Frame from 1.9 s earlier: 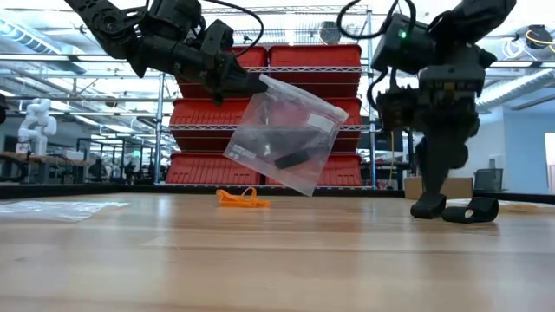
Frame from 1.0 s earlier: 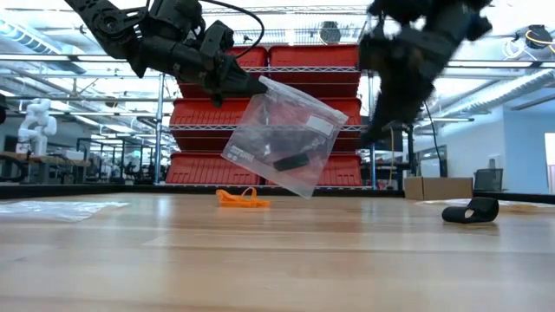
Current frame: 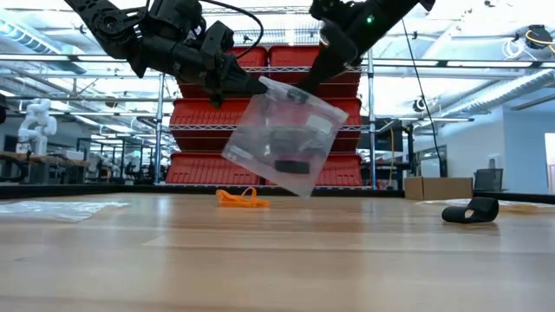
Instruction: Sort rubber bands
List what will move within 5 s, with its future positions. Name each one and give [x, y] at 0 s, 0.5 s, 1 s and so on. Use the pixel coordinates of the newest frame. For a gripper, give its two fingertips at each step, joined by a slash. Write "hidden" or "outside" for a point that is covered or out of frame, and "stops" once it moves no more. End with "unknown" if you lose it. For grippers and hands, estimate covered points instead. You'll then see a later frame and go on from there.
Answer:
clear zip bag with white label: [284, 137] [285, 136] [293, 132] [308, 121] [310, 130] [311, 132] [311, 133] [311, 135] [310, 136] [308, 136] [302, 137]
flat black rubber band: [292, 166] [293, 167] [302, 163] [321, 151] [323, 159] [324, 161] [324, 163] [323, 166] [322, 167] [318, 169] [309, 170]
black rubber band: [297, 94] [295, 97] [301, 98] [316, 98] [317, 131] [318, 144] [317, 146] [317, 148] [316, 151] [313, 152] [306, 157]
looped black rubber band: [471, 211] [471, 211] [471, 211] [471, 211] [471, 211] [475, 205] [455, 191] [428, 176] [328, 74] [320, 77] [310, 89]
robot's left gripper: [266, 91]/[266, 91] [266, 90]/[266, 90] [268, 85]/[268, 85] [285, 82]/[285, 82] [286, 87]/[286, 87] stops
robot's right gripper: [304, 86]/[304, 86] [291, 90]/[292, 91] [302, 65]/[304, 71] [365, 66]/[364, 74] [452, 147]/[436, 157] [487, 198]/[482, 208] [482, 209]/[481, 216] [436, 173]/[436, 173] [336, 74]/[336, 74] [325, 74]/[325, 74] [320, 88]/[320, 88]

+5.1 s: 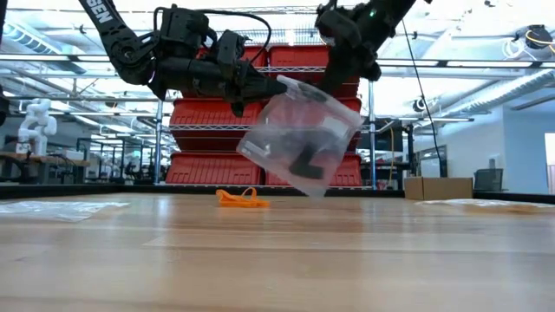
clear zip bag with white label: [301, 137] [306, 139] [300, 138] [293, 131] [292, 130] [292, 125] [292, 124] [289, 123] [287, 121] [283, 124] [278, 135]
flat black rubber band: [307, 171] [316, 174] [309, 172] [299, 166] [297, 165] [294, 161] [294, 161] [295, 157] [296, 154] [293, 157] [283, 169]
black rubber band: [304, 158] [317, 165] [311, 162] [300, 156] [298, 156] [296, 152] [297, 151] [297, 147] [297, 143] [293, 146] [284, 161]
looped black rubber band: [308, 92] [312, 101] [308, 104] [302, 99] [301, 98] [300, 94] [299, 97] [298, 111] [298, 124] [294, 139] [284, 156]
robot's left gripper: [287, 89]/[287, 89] [286, 93]/[286, 93] [281, 101]/[281, 101] [273, 85]/[273, 85] [273, 84]/[273, 84] [274, 79]/[274, 79] [274, 79]/[274, 79] [274, 78]/[274, 78] [275, 78]/[275, 78] [276, 72]/[276, 72] [270, 90]/[270, 90]
robot's right gripper: [318, 95]/[318, 95] [311, 96]/[314, 99] [328, 81]/[329, 83] [361, 114]/[361, 114] [356, 112]/[357, 114] [347, 102]/[349, 112] [352, 108]/[355, 120] [350, 107]/[353, 118] [336, 108]/[337, 112] [324, 96]/[324, 96] [344, 111]/[346, 113]

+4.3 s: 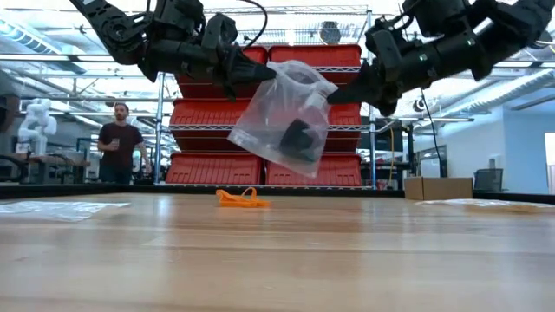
clear zip bag with white label: [285, 120] [280, 130] [275, 141] [276, 158] [297, 179] [314, 197] [314, 197] [315, 196] [316, 196] [317, 196] [323, 177]
flat black rubber band: [297, 153] [287, 165] [277, 177] [271, 189] [285, 194] [297, 198] [297, 198] [293, 198] [292, 198] [293, 198] [294, 189]
black rubber band: [297, 140] [288, 155] [279, 170] [272, 184] [288, 191] [301, 197] [301, 197] [297, 196] [297, 196] [297, 196] [300, 184]
looped black rubber band: [297, 133] [288, 149] [278, 165] [273, 182] [292, 190] [307, 196] [307, 196] [304, 196] [304, 196] [304, 196] [306, 181]
robot's left gripper: [275, 75]/[275, 75] [273, 87]/[273, 87] [267, 92]/[267, 92] [275, 124]/[275, 124] [325, 129]/[326, 126] [322, 130]/[324, 124] [282, 168]/[282, 168] [285, 167]/[285, 167] [291, 133]/[291, 133] [274, 125]/[274, 125] [270, 124]/[270, 123]
robot's right gripper: [328, 100]/[328, 100] [332, 113]/[333, 113] [361, 96]/[366, 101] [369, 99]/[372, 104] [374, 103]/[378, 110] [381, 141]/[388, 148] [375, 203]/[375, 203] [356, 179]/[356, 179] [344, 173]/[350, 177] [333, 195]/[349, 202] [334, 160]/[335, 160]

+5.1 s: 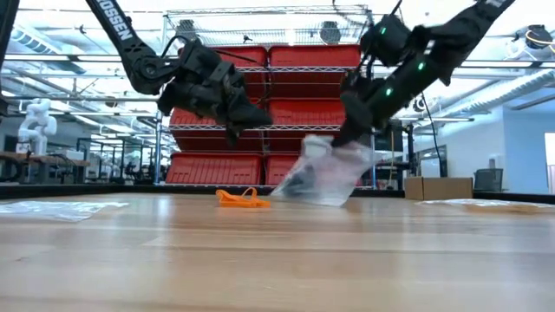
clear zip bag with white label: [324, 172] [325, 159] [325, 145] [324, 137] [322, 138] [325, 138] [327, 141] [320, 145] [310, 147] [310, 147] [308, 157]
flat black rubber band: [295, 187] [296, 176] [297, 165] [295, 158] [290, 158] [292, 161] [293, 164] [287, 166] [279, 167] [284, 168] [291, 181]
black rubber band: [300, 181] [301, 169] [301, 157] [300, 150] [295, 151] [297, 153] [298, 155] [292, 158] [284, 160] [285, 161] [289, 174]
looped black rubber band: [306, 178] [307, 165] [309, 153] [309, 148] [308, 153] [314, 156] [314, 159] [308, 165] [298, 169] [300, 169] [304, 181]
robot's left gripper: [273, 121]/[272, 119] [291, 101]/[290, 90] [297, 94]/[296, 81] [299, 92]/[299, 84] [299, 87]/[299, 87] [301, 85]/[301, 85] [301, 87]/[301, 87] [300, 89]/[300, 89] [297, 92]/[297, 92] [297, 93]/[297, 93] [291, 115]/[291, 115]
robot's right gripper: [332, 146]/[332, 146] [329, 99]/[329, 99] [330, 100]/[330, 100] [328, 97]/[328, 97] [329, 95]/[330, 96] [310, 61]/[312, 71] [303, 81]/[304, 87] [310, 92]/[310, 92] [335, 116]/[335, 116] [366, 136]/[366, 136] [379, 140]/[380, 140]

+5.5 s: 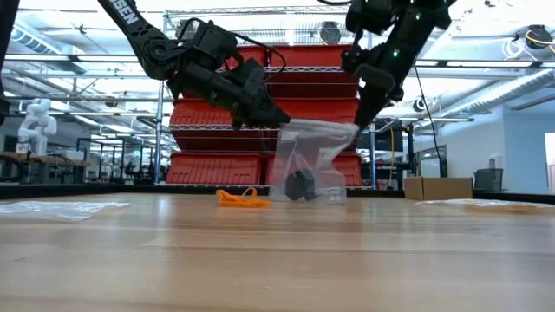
clear zip bag with white label: [310, 162] [323, 180] [333, 194] [356, 196] [386, 197] [392, 198] stops
flat black rubber band: [294, 189] [306, 193] [316, 196] [346, 198] [373, 200] [377, 200] stops
black rubber band: [295, 184] [308, 189] [318, 193] [349, 196] [377, 198] [382, 198] stops
looped black rubber band: [306, 185] [313, 190] [319, 195] [351, 198] [378, 201] [383, 201] stops
empty clear zip bag: [54, 210] [54, 210] [54, 210] [54, 210] [54, 210] [54, 210] [59, 210] [82, 211] [103, 213] [120, 217] [170, 219]
robot's left gripper: [285, 125]/[289, 120] [274, 130]/[281, 124] [278, 129]/[279, 126] [280, 122]/[280, 122] [268, 118]/[268, 118] [166, 127]/[166, 127] [85, 186]/[85, 186] [187, 199]/[187, 199] [126, 182]/[126, 182] [85, 220]/[85, 220] [247, 230]/[247, 230]
robot's right gripper: [355, 129]/[359, 129] [354, 131]/[354, 131] [338, 168]/[338, 168] [380, 213]/[380, 213] [387, 145]/[387, 145] [369, 135]/[369, 135] [372, 134]/[372, 134] [389, 133]/[389, 133] [411, 126]/[411, 126] [450, 118]/[450, 118] [493, 107]/[493, 107]

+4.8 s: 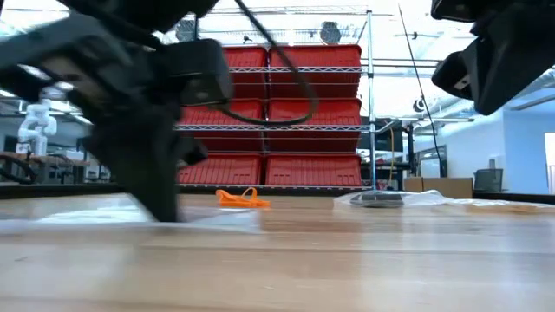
empty clear zip bag: [130, 219] [230, 218] [317, 217] [318, 216] [319, 171] [311, 107] [304, 89] [302, 96] [299, 105] [294, 118] [289, 132]
robot's left gripper: [163, 236]/[163, 236] [335, 178]/[335, 178] [256, 112]/[256, 112] [220, 89]/[220, 89] [226, 77]/[226, 76] outside [240, 23]/outside [255, 42]/[253, 30] [252, 40]/[252, 40] [250, 66]/[250, 65] [249, 78]/[249, 78]
robot's right gripper: [479, 111]/[479, 111] [469, 69]/[469, 69] [402, 159]/[394, 161] [334, 218]/[331, 209] [334, 165]/[334, 165] [336, 12]/[336, 12] [325, 28]/[325, 28] [323, 40]/[323, 40] [322, 44]/[322, 44] [281, 24]/[283, 36] [260, 68]/[263, 78]

